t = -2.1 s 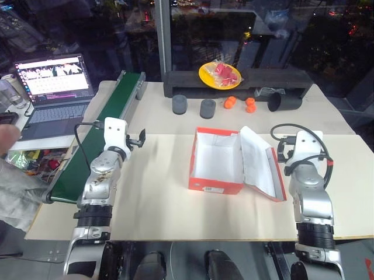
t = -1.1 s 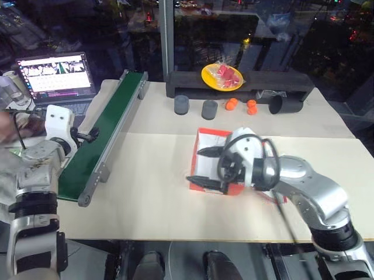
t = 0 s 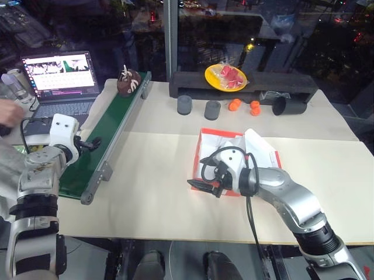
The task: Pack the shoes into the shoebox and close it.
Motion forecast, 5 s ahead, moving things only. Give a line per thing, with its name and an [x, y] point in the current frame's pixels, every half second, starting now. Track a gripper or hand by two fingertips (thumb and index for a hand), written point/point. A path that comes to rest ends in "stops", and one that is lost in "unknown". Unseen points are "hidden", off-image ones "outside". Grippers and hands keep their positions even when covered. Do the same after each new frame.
brown shoe with pink laces: [129, 83] [121, 96] [111, 111] [99, 128] [118, 112] [137, 95] [188, 104] [200, 109] [209, 123] [232, 160] [236, 168]
left gripper: [99, 139]/[76, 135] [98, 141]/[76, 135] [99, 137]/[80, 127] [97, 141]/[85, 131] [120, 128]/[105, 119] [143, 114]/[125, 107] [192, 126]/[178, 119] [203, 134]/[189, 124] [203, 139]/[188, 128] [200, 153]/[183, 139] [202, 153]/[185, 139]
right gripper: [187, 181]/[199, 161] [189, 177]/[203, 158] [191, 174]/[205, 156] [191, 173]/[205, 156] [193, 153]/[209, 142] [195, 132]/[214, 129] [188, 107]/[211, 105] [196, 102]/[212, 103] [210, 119]/[219, 118] [231, 153]/[240, 150] [228, 163]/[243, 155]

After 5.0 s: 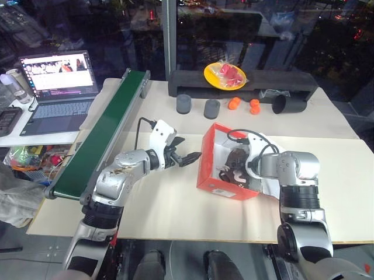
brown shoe with pink laces: hidden hidden [65, 42] [115, 65] [131, 82] [123, 95] [113, 110] [103, 124] [105, 122] [118, 93] [183, 97]
left gripper: [202, 153]/[185, 139] [165, 143]/[146, 134] [120, 131]/[98, 129] [113, 133]/[90, 130] [115, 136]/[92, 132] [114, 129]/[92, 124] [110, 126]/[90, 118] [110, 138]/[94, 127] [111, 134]/[99, 125] [120, 108]/[108, 103] [179, 109]/[171, 107]
right gripper: [228, 163]/[243, 155] [208, 163]/[225, 149] [187, 163]/[203, 142] [181, 172]/[195, 150] [178, 173]/[193, 152] [178, 171]/[193, 152] [177, 170]/[193, 152] [177, 170]/[194, 151] [178, 168]/[194, 149] [179, 160]/[196, 143] [202, 100]/[220, 104]

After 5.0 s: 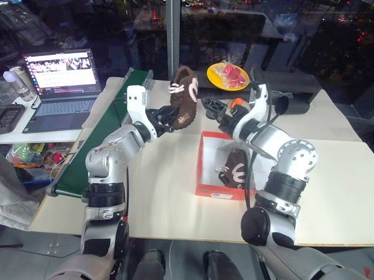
red shoebox: [242, 166] [240, 165] [240, 165] [240, 165] [240, 165] [240, 165] [240, 165] [240, 165] [239, 164] [237, 160] [235, 157]
brown shoe with pink laces: [236, 171] [234, 170] [234, 170] [234, 170] [234, 170] [234, 170] [234, 170] [234, 170] [235, 168] [239, 163] [239, 159]
brown shoe with pink laces: [183, 97] [204, 108] [207, 110] [216, 125] [210, 164] [210, 166] [209, 167] [210, 167] [212, 167] [217, 167] [218, 166]
left gripper: [179, 109]/[171, 107] [196, 118]/[188, 116] [197, 123]/[188, 120] [197, 135]/[184, 126] [190, 134]/[177, 123] [184, 154]/[176, 139] [178, 173]/[176, 155] [180, 174]/[179, 156] [183, 174]/[182, 156] [183, 171]/[182, 153] [183, 168]/[182, 150]
right gripper: [202, 100]/[220, 104] [195, 107]/[210, 107] [207, 112]/[215, 110] [216, 127]/[223, 124] [211, 164]/[220, 156] [210, 148]/[225, 146] [209, 133]/[229, 135] [239, 179]/[253, 179] [260, 210]/[270, 205] [263, 192]/[273, 184] [259, 179]/[269, 172]
human hand on the left: outside outside outside outside outside outside outside outside outside [51, 181]/[9, 192] [61, 176]/[18, 190]

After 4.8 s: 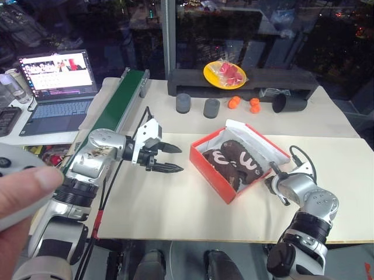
red shoebox: [237, 159] [231, 154] [225, 149] [221, 146] [218, 145] [214, 145] [210, 145] [205, 147] [200, 148] [205, 148] [205, 148]
brown shoe with pink laces: [242, 161] [233, 157] [225, 152] [220, 149] [216, 148] [213, 147] [211, 146] hidden hidden hidden hidden
brown shoe with pink laces: [221, 168] [212, 162] [202, 156] [196, 153] [194, 153] [191, 153] [190, 153] hidden hidden hidden hidden
left gripper: [183, 169]/[182, 151] [183, 166]/[181, 148] [183, 163]/[181, 145] [184, 161]/[181, 143] [184, 159]/[181, 141] [185, 157]/[182, 139] [185, 156]/[182, 138] [181, 157]/[178, 139] [178, 157]/[174, 140] [174, 147]/[166, 131] [158, 140]/[140, 134]
right gripper: [266, 181]/[276, 173] [249, 176]/[259, 169] [231, 171]/[241, 165] [225, 167]/[234, 163] [236, 164]/[244, 160] [247, 160]/[253, 157] [248, 156]/[254, 152] [228, 153]/[236, 144] [209, 150]/[219, 135] [232, 123]/[246, 114] [265, 134]/[284, 130]
human hand on the left: [61, 176]/[18, 190] outside outside outside outside outside [95, 134]/[26, 137] outside outside outside [36, 155]/[0, 175]

